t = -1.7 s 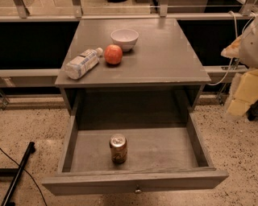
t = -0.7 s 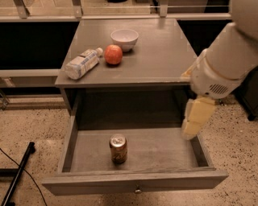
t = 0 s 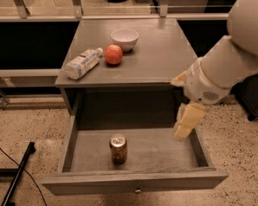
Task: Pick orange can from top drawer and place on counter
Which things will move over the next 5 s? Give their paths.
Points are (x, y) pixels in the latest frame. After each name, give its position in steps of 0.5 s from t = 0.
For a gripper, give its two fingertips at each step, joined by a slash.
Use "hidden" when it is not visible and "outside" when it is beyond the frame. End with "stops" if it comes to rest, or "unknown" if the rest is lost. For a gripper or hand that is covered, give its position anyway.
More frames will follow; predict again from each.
orange can: (119, 149) (119, 149) (119, 149) (119, 149) (119, 149) (119, 149) (119, 149) (119, 149) (119, 149) (117, 145) (116, 140)
robot gripper: (171, 82)/(176, 139) (149, 90)/(153, 143) (129, 98)/(131, 151) (120, 103)/(122, 158) (117, 106)/(117, 158) (115, 111)/(116, 160) (115, 112)/(115, 161) (114, 114)/(115, 160) (112, 120)/(112, 159) (111, 121)/(111, 153) (109, 123)/(110, 148)

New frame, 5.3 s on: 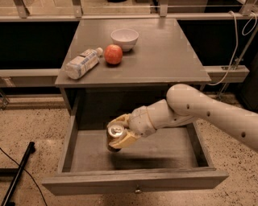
orange can: (115, 138) (118, 117) (125, 87) (135, 59) (139, 45) (148, 34) (158, 20) (166, 26) (166, 43) (162, 54) (160, 54)
robot gripper: (108, 125)/(110, 145) (109, 102)/(113, 125) (115, 69)/(118, 97) (128, 38)/(129, 67) (135, 22)/(133, 54) (145, 12)/(141, 38) (156, 0)/(150, 19) (164, 8)/(158, 25) (163, 28)/(158, 43) (159, 41)/(154, 55) (157, 41)/(152, 55)

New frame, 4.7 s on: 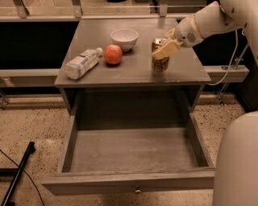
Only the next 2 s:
robot gripper: (157, 41)/(152, 56) (157, 41)/(151, 55) (159, 39)/(153, 58) (162, 35)/(155, 62) (165, 32)/(158, 66)

